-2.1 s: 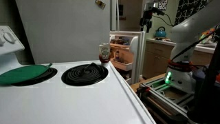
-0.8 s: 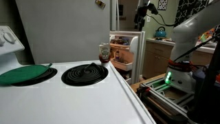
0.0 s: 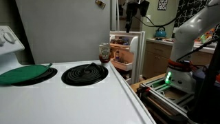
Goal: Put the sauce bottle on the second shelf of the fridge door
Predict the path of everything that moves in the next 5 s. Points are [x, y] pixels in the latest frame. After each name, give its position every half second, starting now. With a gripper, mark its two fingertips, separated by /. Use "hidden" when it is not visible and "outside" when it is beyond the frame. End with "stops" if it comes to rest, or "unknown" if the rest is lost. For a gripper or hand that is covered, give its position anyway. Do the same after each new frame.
ketchup bottle: [104, 54] [104, 54] [104, 54] [104, 54] [104, 54] [104, 53] [103, 52] [103, 51] [106, 45] [115, 38] [118, 39]
gripper: [128, 33]/[127, 29] [127, 33]/[127, 30] [119, 36]/[123, 32] [112, 41]/[117, 39] [106, 42]/[111, 42] [104, 45]/[107, 46] [103, 46]/[106, 47] [102, 42]/[104, 43] [103, 37]/[105, 38] [115, 29]/[116, 30] [115, 30]/[116, 31]

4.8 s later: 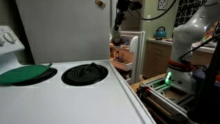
ketchup bottle: [117, 37] [121, 41] [125, 45] [123, 46] [124, 47] [126, 49] [126, 55] [124, 58] [123, 59] [123, 58] [122, 58]
gripper: [115, 30]/[116, 31] [119, 34]/[119, 35] [126, 41]/[126, 42] [122, 39]/[121, 41] [122, 39]/[121, 41] [126, 43]/[125, 45] [127, 49]/[126, 51] [124, 53]/[122, 55] [123, 54]/[122, 56] [123, 52]/[122, 54] [122, 51]/[121, 54]

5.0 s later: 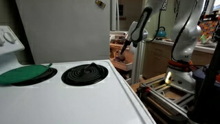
gripper: [122, 51]/[121, 54] [122, 52]/[121, 54] [122, 51]/[121, 53] [120, 54]/[119, 57] [119, 53]/[118, 56] [119, 52]/[118, 55] [120, 52]/[119, 55] [121, 52]/[119, 56] [121, 54]/[119, 57] stops

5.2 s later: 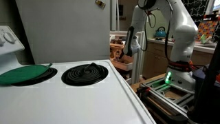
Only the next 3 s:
gripper: [121, 56]/[120, 58] [122, 54]/[120, 58] [122, 54]/[119, 58] [122, 51]/[119, 55] [122, 52]/[120, 55] [123, 49]/[120, 52] [127, 44]/[125, 47]

